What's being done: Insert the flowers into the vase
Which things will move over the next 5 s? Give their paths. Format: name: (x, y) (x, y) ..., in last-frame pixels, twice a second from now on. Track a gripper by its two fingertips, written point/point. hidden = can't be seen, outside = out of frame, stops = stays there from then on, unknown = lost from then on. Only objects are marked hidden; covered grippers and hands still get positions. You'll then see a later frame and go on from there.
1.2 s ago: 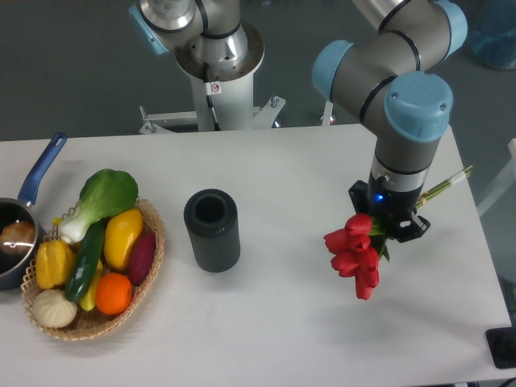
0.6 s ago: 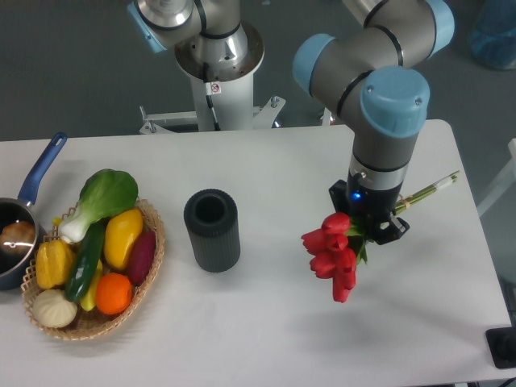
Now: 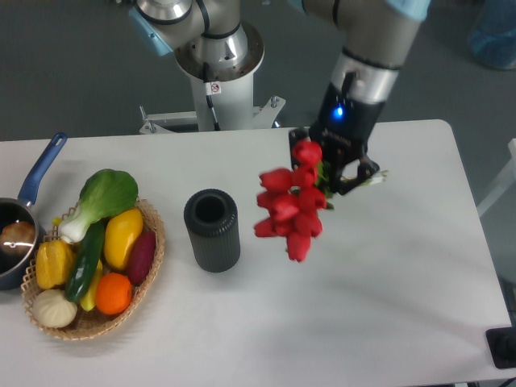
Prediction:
red tulip bouquet: (300, 198) (257, 167) (215, 135) (180, 111) (174, 125) (171, 138) (178, 156) (188, 174) (194, 187) (197, 196) (196, 201)
gripper: (313, 205)/(309, 203) (258, 178)/(252, 175) (198, 145)/(195, 142) (182, 141)/(178, 137) (183, 154)/(179, 151) (170, 163)/(167, 159) (179, 179)/(175, 174) (188, 193)/(184, 188) (197, 201)/(193, 196) (198, 207)/(194, 203) (196, 210)/(192, 205)

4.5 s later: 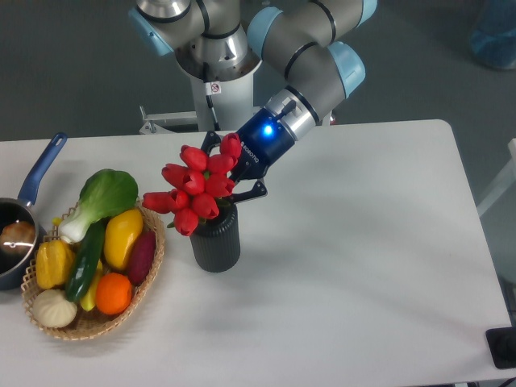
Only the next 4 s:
red tulip bouquet: (197, 196) (196, 201) (196, 206) (198, 206) stops
gripper: (198, 207)/(194, 203) (196, 210)/(192, 205) (211, 221)/(185, 191) (219, 222)/(185, 185) (229, 221)/(194, 185) (243, 219)/(207, 184) (284, 208)/(243, 178) (350, 194)/(305, 171) (391, 184)/(346, 165)

